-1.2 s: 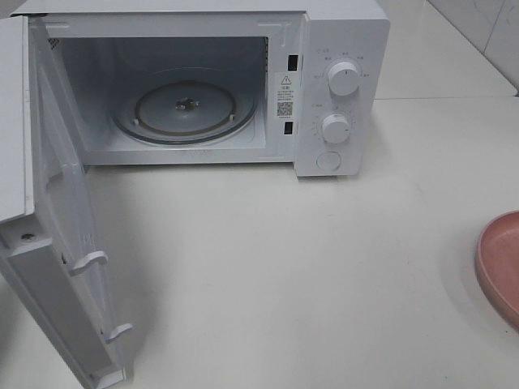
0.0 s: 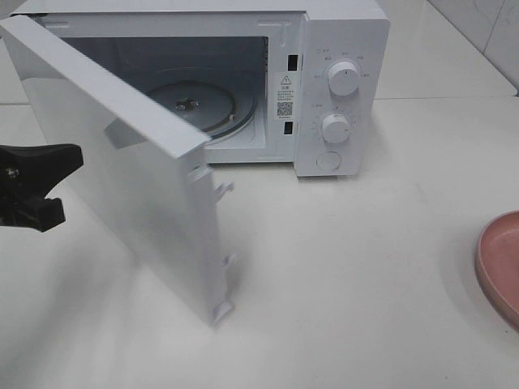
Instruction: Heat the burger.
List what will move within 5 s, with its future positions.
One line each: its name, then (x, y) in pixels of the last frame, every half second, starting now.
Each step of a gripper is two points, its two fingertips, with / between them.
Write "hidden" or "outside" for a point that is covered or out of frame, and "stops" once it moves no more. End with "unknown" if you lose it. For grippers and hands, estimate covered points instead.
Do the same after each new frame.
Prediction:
white microwave door: (130, 165) (158, 109) (162, 103) (162, 103) (162, 101) (162, 98) stops
black robot gripper: (80, 156)/(62, 211) (135, 127)/(127, 179) (195, 108)/(202, 151) (232, 85)/(247, 121) (256, 70)/(274, 103) (281, 58)/(304, 88) (293, 57)/(316, 88) (274, 79)/(298, 94) (234, 162)/(238, 199) (178, 211)/(170, 263) outside

